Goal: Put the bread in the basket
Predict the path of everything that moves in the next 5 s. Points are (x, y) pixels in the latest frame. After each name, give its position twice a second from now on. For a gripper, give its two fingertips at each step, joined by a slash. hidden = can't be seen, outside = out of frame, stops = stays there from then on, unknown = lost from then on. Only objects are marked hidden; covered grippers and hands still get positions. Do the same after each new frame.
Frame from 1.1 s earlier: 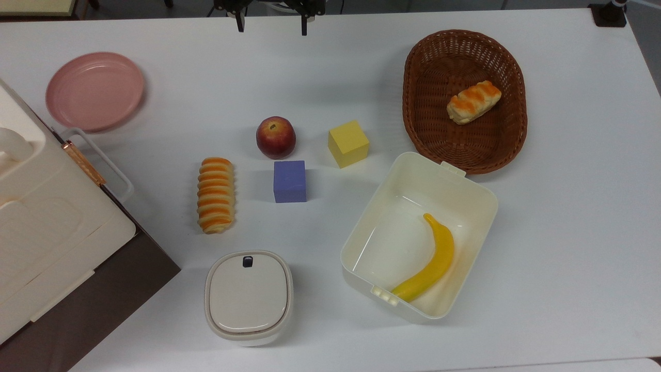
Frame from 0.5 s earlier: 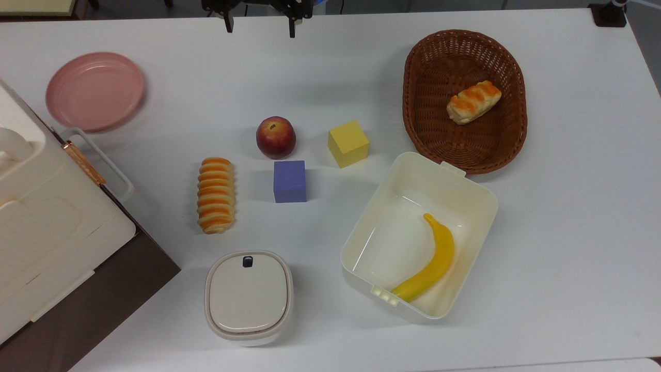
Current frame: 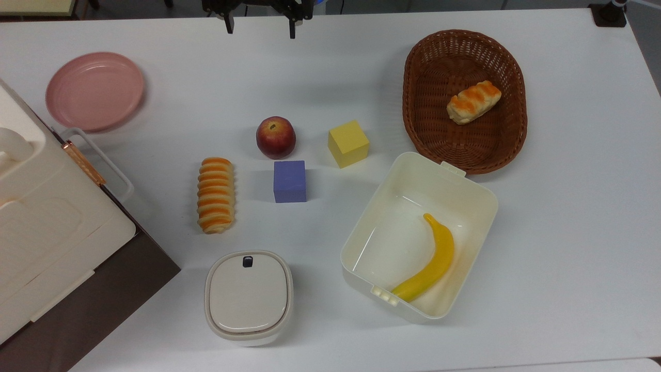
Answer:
long ridged bread: (216, 195) (216, 195) (216, 195) (216, 195) (216, 195) (213, 197) (210, 198) (210, 201) (271, 175) (358, 121) (445, 96)
gripper: (233, 29)/(290, 33) (237, 32)/(293, 36) (212, 61)/(266, 61) (180, 117)/(232, 116) (186, 165)/(234, 164) (185, 182)/(230, 182) (190, 188)/(228, 189) (203, 192)/(222, 193) (253, 170)/(274, 169) (339, 108)/(362, 103) (434, 80)/(456, 74)

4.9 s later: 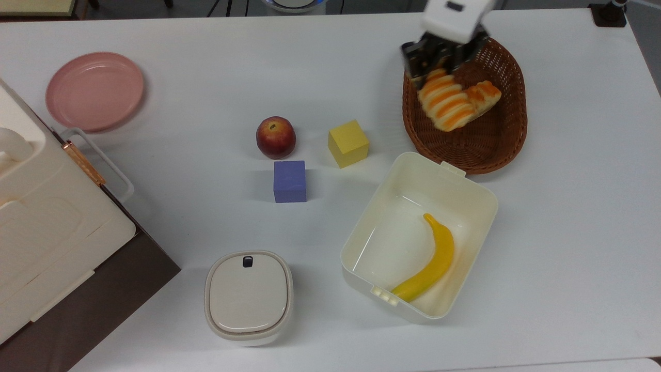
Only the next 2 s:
long ridged bread: (442, 95) (456, 97) (446, 113) stops
gripper: (419, 85)/(441, 79) (439, 81)/(469, 72) (425, 82)/(470, 70) (313, 69)/(369, 69) (242, 40)/(299, 44)

